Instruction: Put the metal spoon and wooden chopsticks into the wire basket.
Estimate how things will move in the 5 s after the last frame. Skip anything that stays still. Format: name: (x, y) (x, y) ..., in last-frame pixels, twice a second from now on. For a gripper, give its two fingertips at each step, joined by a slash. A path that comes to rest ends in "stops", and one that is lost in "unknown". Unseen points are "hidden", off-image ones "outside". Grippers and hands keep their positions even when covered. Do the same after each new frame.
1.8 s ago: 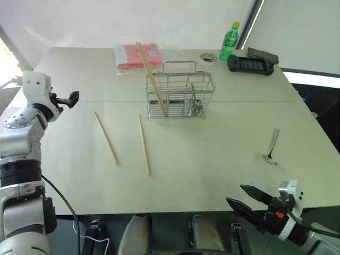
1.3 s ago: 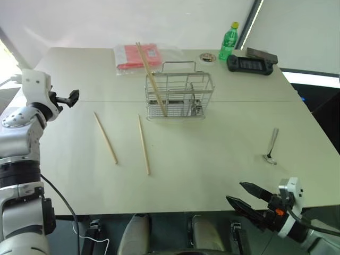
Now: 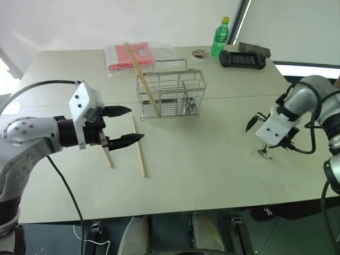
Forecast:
metal spoon: (265, 143) (265, 143) (263, 142) (260, 141) (246, 132) (219, 92) (204, 43) (194, 56) (199, 46) (203, 56) (196, 74)
left gripper: (144, 135)/(132, 110) (144, 138)/(132, 113) (145, 144)/(134, 117) (147, 146)/(137, 118) (147, 140)/(137, 112) (142, 130)/(130, 104) (135, 118)/(122, 93) (136, 116)/(122, 90) (134, 113)/(120, 87) stops
right gripper: (246, 132)/(274, 142) (246, 136)/(273, 149) (246, 142)/(266, 153) (248, 148)/(260, 154) (237, 136)/(244, 142) (215, 92)/(217, 94) (202, 39)/(205, 36) (192, 52)/(195, 49) (198, 39)/(200, 37) (203, 50)/(205, 48) (195, 68)/(198, 66)

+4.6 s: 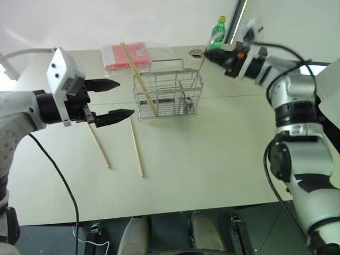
metal spoon: (204, 59) (194, 78) (196, 80) (197, 82) (198, 82) (200, 82) (204, 83) (203, 83) (201, 83) stops
wooden chopstick: (98, 142) (99, 141) (100, 141) (101, 140) (101, 140) (104, 139) (100, 141) (116, 111) (136, 73) (157, 35) (155, 56)
wooden chopstick: (137, 146) (138, 146) (139, 146) (140, 145) (140, 145) (142, 145) (145, 144) (144, 144) (143, 145) stops
left gripper: (135, 110)/(121, 84) (136, 112)/(122, 86) (113, 102)/(93, 86) (90, 93)/(64, 86) (99, 109)/(74, 106) (104, 114)/(78, 114) (94, 117)/(86, 117) (111, 84)/(107, 84) (135, 42)/(131, 42) (159, 0)/(155, 0) (153, 7)/(138, 6)
right gripper: (203, 54)/(206, 52) (193, 72)/(195, 70) (199, 98)/(201, 86) (205, 124)/(206, 101) (202, 137)/(204, 113) (200, 138)/(203, 114) (198, 130)/(204, 107) (201, 128)/(208, 105) (204, 127)/(212, 105) (207, 126)/(217, 105) (208, 122)/(219, 101)

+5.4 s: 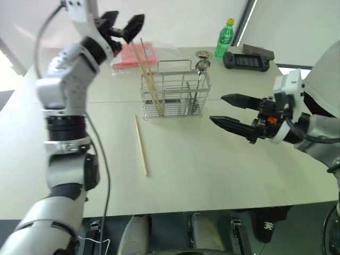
wooden chopstick: (141, 145) (142, 145) (141, 145) (141, 145) (137, 145) (128, 145) (118, 145) (131, 64) (153, 28) (161, 61) (161, 78)
left gripper: (144, 14)/(118, 11) (135, 86)/(111, 83) (142, 118)/(119, 116) (151, 121)/(127, 119) (148, 123)/(127, 122) (134, 122)/(122, 121) (120, 120)/(116, 120) (126, 46)/(122, 46) (150, 7)/(146, 6) (168, 22)/(154, 20) (167, 28)/(143, 25)
right gripper: (209, 117)/(220, 97) (201, 120)/(211, 100) (196, 120)/(206, 101) (198, 118)/(209, 99) (200, 114)/(212, 96) (201, 112)/(213, 94) (201, 110)/(214, 92) (205, 117)/(217, 99) (210, 117)/(222, 99) (213, 112)/(227, 95) (213, 109)/(226, 92)

